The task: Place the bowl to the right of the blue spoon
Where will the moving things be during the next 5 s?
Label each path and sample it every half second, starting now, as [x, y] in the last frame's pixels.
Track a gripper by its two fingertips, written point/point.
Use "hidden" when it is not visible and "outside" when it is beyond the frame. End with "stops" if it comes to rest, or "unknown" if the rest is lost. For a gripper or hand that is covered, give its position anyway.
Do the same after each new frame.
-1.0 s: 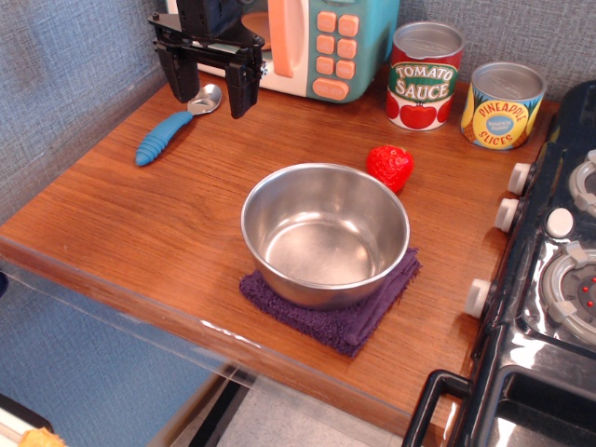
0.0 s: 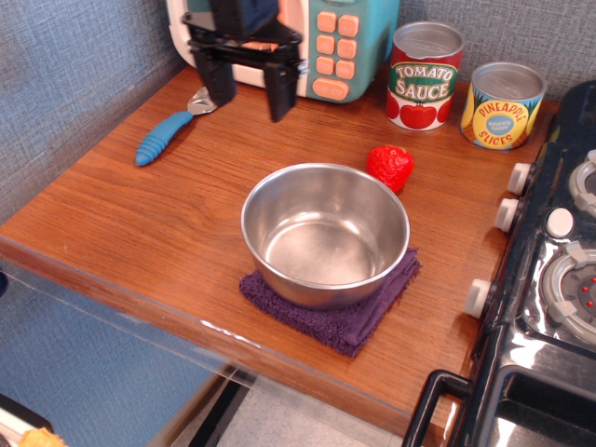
silver metal bowl: [325, 236] [325, 236] [271, 213] [299, 220] [320, 194] [311, 125] [263, 117] [255, 121] stops
folded purple cloth: [331, 279] [331, 279] [337, 285] [356, 293] [365, 301] stops
black robot gripper: [223, 103]/[278, 119] [220, 172]/[274, 198] [219, 235]/[263, 254] [238, 228]/[261, 239] [250, 187]/[265, 196] [241, 118]/[254, 126] [200, 118]/[217, 124] [190, 128]/[215, 132] [177, 108]/[227, 117] [193, 80]/[247, 94] [224, 92]/[276, 112]

